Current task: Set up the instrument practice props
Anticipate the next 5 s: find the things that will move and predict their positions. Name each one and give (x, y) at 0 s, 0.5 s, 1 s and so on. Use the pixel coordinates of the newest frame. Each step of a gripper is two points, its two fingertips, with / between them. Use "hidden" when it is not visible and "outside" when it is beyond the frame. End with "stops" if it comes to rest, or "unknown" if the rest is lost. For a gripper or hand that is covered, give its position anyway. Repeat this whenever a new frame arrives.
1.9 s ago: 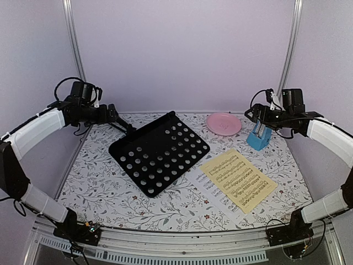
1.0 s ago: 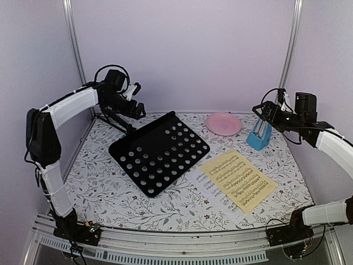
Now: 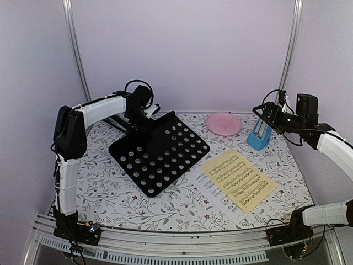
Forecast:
black perforated music stand: (152, 147) (154, 144) (157, 114) (154, 78) (155, 62) (155, 55) (151, 55) (145, 58) (142, 57) (145, 56) (148, 56)
robot's left gripper: (145, 130)/(149, 132) (147, 129)/(147, 129) (149, 103)/(149, 103) (133, 60)/(133, 60) (129, 60)/(129, 60) (133, 52)/(133, 52) (126, 54)/(126, 54) (125, 63)/(125, 63) (122, 62)/(122, 62) (125, 61)/(125, 61) (128, 61)/(128, 61)
robot's right gripper: (253, 110)/(265, 120) (254, 109)/(266, 119) (256, 108)/(267, 118) (260, 108)/(271, 117) (244, 104)/(254, 111) (227, 71)/(234, 80) (207, 52)/(215, 64) (196, 51)/(208, 63) (183, 51)/(196, 61) (178, 49)/(185, 52) (179, 47)/(181, 48)

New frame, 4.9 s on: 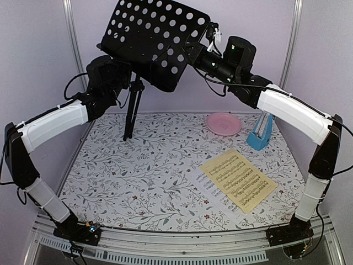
black perforated music stand: (147, 56) (152, 55) (158, 56) (163, 57) (172, 61) (172, 65) (173, 67) stops
robot's left gripper: (128, 61)/(128, 61) (131, 59)/(132, 47) (106, 53)/(107, 33) (103, 81)/(116, 70) (120, 112)/(131, 115) (139, 123)/(144, 130) (156, 131)/(157, 134) (165, 126)/(166, 129) (166, 123)/(169, 134) (169, 119)/(173, 131) (170, 120)/(172, 125)
robot's right gripper: (179, 47)/(182, 49) (182, 44)/(182, 44) (189, 41)/(190, 42) (196, 37)/(197, 37) (213, 31)/(213, 32) stops

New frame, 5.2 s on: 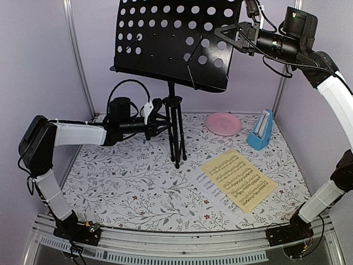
black perforated music stand: (173, 68) (174, 68) (173, 70) (172, 70) (167, 72) (168, 71) (166, 70) (165, 69) (164, 69) stops
robot's left gripper: (170, 120)/(172, 125) (168, 118)/(170, 123) (169, 113)/(171, 117) (168, 114)/(169, 116) (163, 113)/(164, 115) (163, 113)/(164, 115) (162, 113)/(163, 115) (161, 113)/(162, 115) stops
robot's right gripper: (215, 31)/(215, 31) (217, 32)/(217, 32) (218, 32)/(218, 32) (218, 31)/(218, 31) outside/(228, 4) (260, 15)/(260, 26) (237, 109)/(250, 109) (203, 131)/(215, 123) (180, 133)/(189, 123) (170, 130)/(177, 122) (172, 128)/(173, 126)

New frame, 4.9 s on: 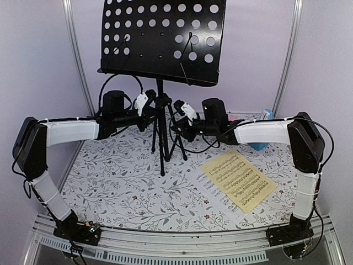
black perforated music stand: (162, 68) (162, 68) (161, 67) (167, 64) (170, 63) (170, 63) (170, 63) (168, 65) (165, 71) (164, 74) (164, 75)
robot's left gripper: (159, 113)/(161, 114) (158, 113)/(159, 115) (158, 112)/(159, 114) (161, 108)/(162, 110) (141, 112)/(148, 120) (155, 148)/(162, 156) (168, 150)/(172, 153) (164, 156)/(165, 157) (158, 162)/(160, 164) stops
robot's right gripper: (171, 128)/(174, 125) (173, 129)/(175, 127) (177, 126)/(178, 124) (181, 122)/(183, 120) (184, 121)/(185, 119) (184, 121)/(185, 119) (184, 121)/(185, 119) (183, 124)/(185, 122) (183, 129)/(184, 127) (187, 134)/(195, 120) (193, 151)/(199, 138)

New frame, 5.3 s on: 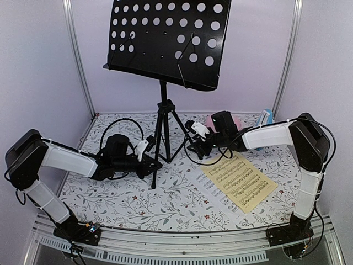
black perforated music stand: (164, 75) (162, 70) (160, 72) (169, 72) (186, 65) (185, 65) (178, 65) (178, 64) (178, 63) (169, 64) (166, 62)
robot's left gripper: (159, 164)/(161, 165) (155, 163)/(156, 165) (152, 167)/(154, 168) (161, 172)/(163, 174) (136, 154)/(145, 162) (146, 126)/(153, 136) (159, 122)/(164, 132) (164, 119)/(167, 126) (168, 120)/(169, 122) (155, 123)/(156, 125) (146, 120)/(147, 122)
robot's right gripper: (189, 148)/(195, 138) (191, 142)/(192, 140) (190, 142)/(191, 139) (197, 143)/(198, 141) (210, 136)/(211, 134) (209, 136)/(210, 134) (207, 134)/(209, 132) (206, 134)/(207, 131) (206, 134)/(207, 132) (200, 131)/(201, 129) (194, 126)/(195, 124)

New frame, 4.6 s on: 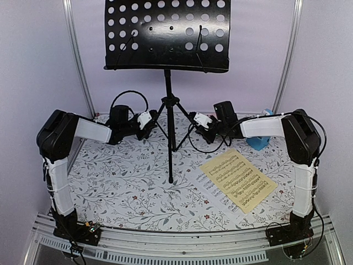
robot's left gripper: (153, 123)/(154, 125) (146, 120)/(147, 122) (141, 114)/(147, 123) (148, 119)/(156, 127) (159, 159)/(166, 163) (168, 155)/(173, 157) (167, 158)/(169, 159) (163, 166)/(165, 167) (165, 169)/(167, 169) (169, 172)/(170, 172) (173, 174)/(174, 175)
robot's right gripper: (199, 131)/(200, 128) (193, 126)/(195, 124) (192, 127)/(196, 121) (192, 125)/(198, 115) (191, 128)/(196, 119) (192, 126)/(195, 120) (191, 124)/(192, 122) (190, 128)/(191, 126) (196, 130)/(197, 128) (202, 131)/(203, 129) (206, 132)/(207, 130)

